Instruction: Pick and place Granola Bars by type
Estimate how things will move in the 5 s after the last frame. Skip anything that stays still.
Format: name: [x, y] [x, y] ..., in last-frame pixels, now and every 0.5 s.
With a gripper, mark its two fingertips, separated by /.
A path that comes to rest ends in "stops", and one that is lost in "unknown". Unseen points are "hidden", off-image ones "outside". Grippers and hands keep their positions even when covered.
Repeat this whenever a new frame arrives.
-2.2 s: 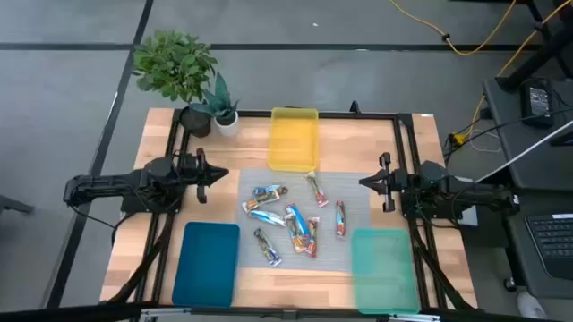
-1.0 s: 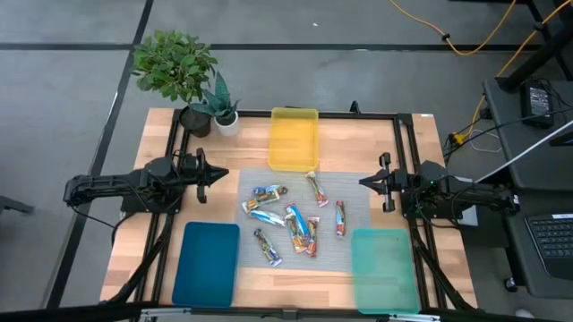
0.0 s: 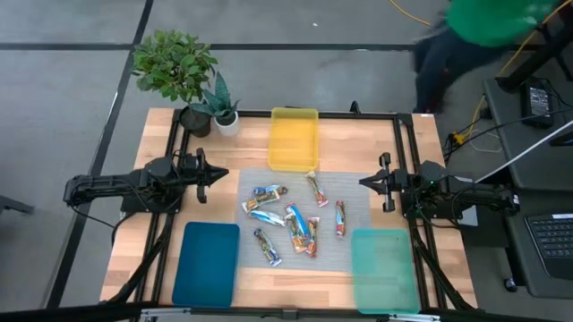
robot's left gripper: [228, 171]/[228, 172] [228, 171]/[228, 172] [228, 171]/[228, 172] [228, 171]/[228, 172] [227, 167]/[227, 168] [216, 161]/[216, 162] [239, 142]/[239, 145] [268, 152]/[270, 162] [256, 167]/[258, 181] [258, 181]/[258, 195] [259, 182]/[259, 195]

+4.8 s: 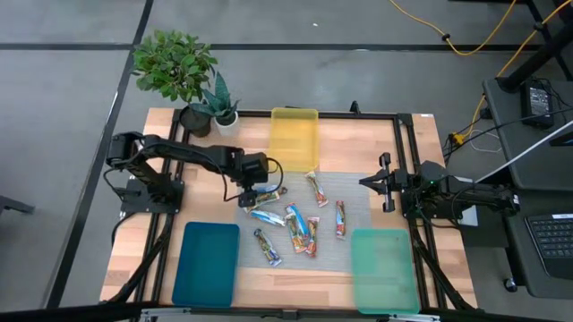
blue granola bar: [270, 191] [270, 191] [270, 191] [272, 190] [275, 190] [286, 178] [287, 126] [264, 138] [222, 228] [204, 247] [211, 245]
robot's left gripper: [258, 181]/[258, 195] [260, 183]/[260, 195] [259, 184]/[260, 195] [261, 190]/[262, 198] [265, 188]/[266, 194] [276, 177]/[276, 179] [271, 131]/[271, 133] [257, 140]/[258, 142] [204, 234]/[202, 236] [184, 253]/[183, 255] [189, 253]/[190, 254]

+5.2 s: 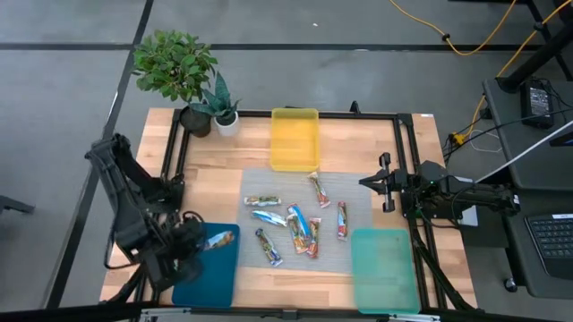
blue granola bar: [216, 241] [213, 251] [216, 255] stops
robot's left gripper: [201, 249]/[202, 250] [203, 263]/[204, 264] [205, 265]/[207, 266] [202, 261]/[208, 265] [199, 242]/[208, 250] [215, 217]/[219, 229] [245, 189]/[247, 201] [266, 185]/[267, 197] [274, 189]/[273, 201] [277, 197]/[274, 209] [278, 200]/[275, 211]

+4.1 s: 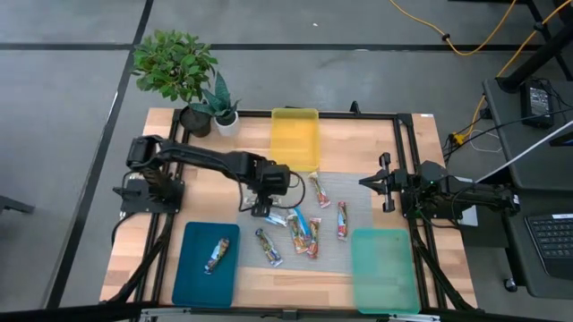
white granola bar: [262, 200] [262, 200] [262, 200] [262, 200] [265, 201] [283, 179] [289, 149] [291, 153] [291, 153] [293, 140] [295, 128]
robot's left gripper: [274, 191]/[272, 203] [277, 197]/[274, 210] [277, 200]/[274, 212] [277, 200]/[276, 208] [279, 200]/[279, 203] [301, 173]/[301, 177] [299, 137]/[299, 142] [300, 140]/[300, 145] [300, 140]/[300, 145] [301, 140]/[301, 145] [310, 119]/[311, 123]

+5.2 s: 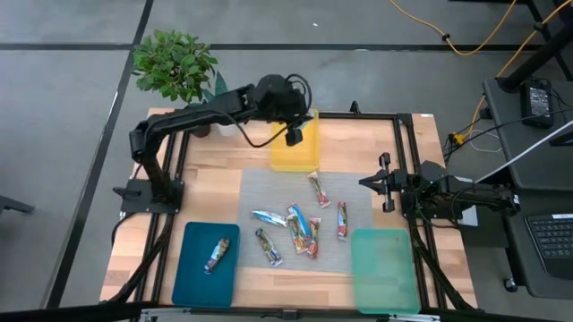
white granola bar: [296, 123] [294, 127] [292, 131] [292, 135] [293, 140] [293, 145] stops
robot's left gripper: [311, 113]/[312, 117] [305, 94]/[307, 97] [299, 119]/[300, 122] [300, 131]/[300, 134] [304, 146]/[302, 150] [309, 142]/[306, 152] [320, 124]/[322, 136] [304, 154]/[306, 165] [288, 184]/[289, 195] [254, 197]/[254, 208] [250, 201]/[248, 214]

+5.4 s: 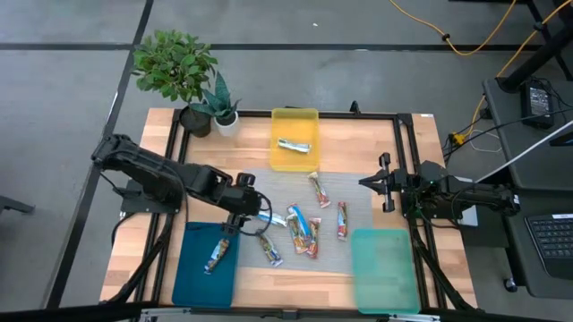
light blue and white granola bar: [269, 217] [269, 217] [269, 217] [270, 219] [270, 220] [270, 204] [279, 171] [289, 136] [300, 100] [304, 117] [299, 125]
robot's left gripper: [255, 204]/[251, 218] [268, 205]/[264, 219] [272, 210]/[268, 223] [271, 214]/[268, 227] [269, 219]/[268, 224] [269, 208]/[269, 211] [278, 182]/[278, 185] [287, 142]/[287, 145] [302, 102]/[303, 105] [304, 120]/[305, 122] [300, 124]/[302, 126]

